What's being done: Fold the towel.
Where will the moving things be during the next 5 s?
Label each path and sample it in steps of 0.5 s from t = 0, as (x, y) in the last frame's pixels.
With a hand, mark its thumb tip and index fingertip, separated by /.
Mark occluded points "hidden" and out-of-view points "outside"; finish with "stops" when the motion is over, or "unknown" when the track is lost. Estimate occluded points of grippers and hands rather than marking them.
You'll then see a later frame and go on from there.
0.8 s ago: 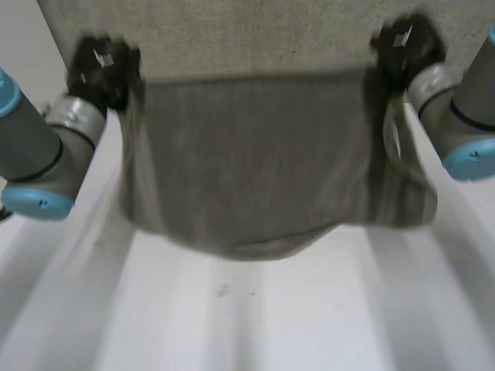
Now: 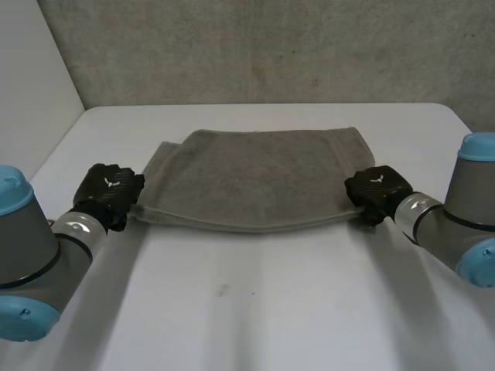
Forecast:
grey towel: (257, 181) (258, 181) (261, 173) (255, 189) (253, 193) (252, 194) (254, 190) (264, 196) (277, 209) (275, 200) (271, 200)
left black-gloved robot hand: (125, 221)/(138, 198) (122, 220)/(137, 194) (123, 223)/(139, 197) (135, 241)/(151, 211) (133, 274)/(154, 239) (131, 276)/(150, 242) (129, 252)/(145, 226) (126, 234)/(141, 212) (121, 224)/(137, 202) (138, 192)/(150, 167) (141, 171)/(154, 115)
right black-gloved robot hand: (364, 220)/(356, 202) (369, 228)/(370, 193) (394, 183)/(392, 165) (396, 218)/(382, 195) (395, 223)/(379, 198) (394, 226)/(378, 200) (395, 225)/(379, 200) (410, 222)/(392, 199) (434, 220)/(413, 200) (391, 171)/(376, 150) (382, 141)/(371, 90)

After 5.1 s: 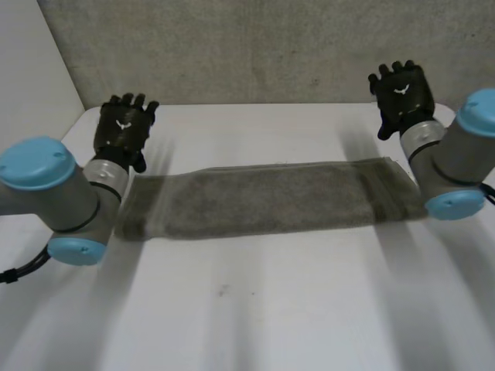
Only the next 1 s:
left black-gloved robot hand: (141, 168)/(154, 104) (144, 185)/(158, 118) (146, 201)/(162, 131)
right black-gloved robot hand: (383, 136)/(373, 78) (405, 169)/(395, 129) (426, 201)/(417, 181)

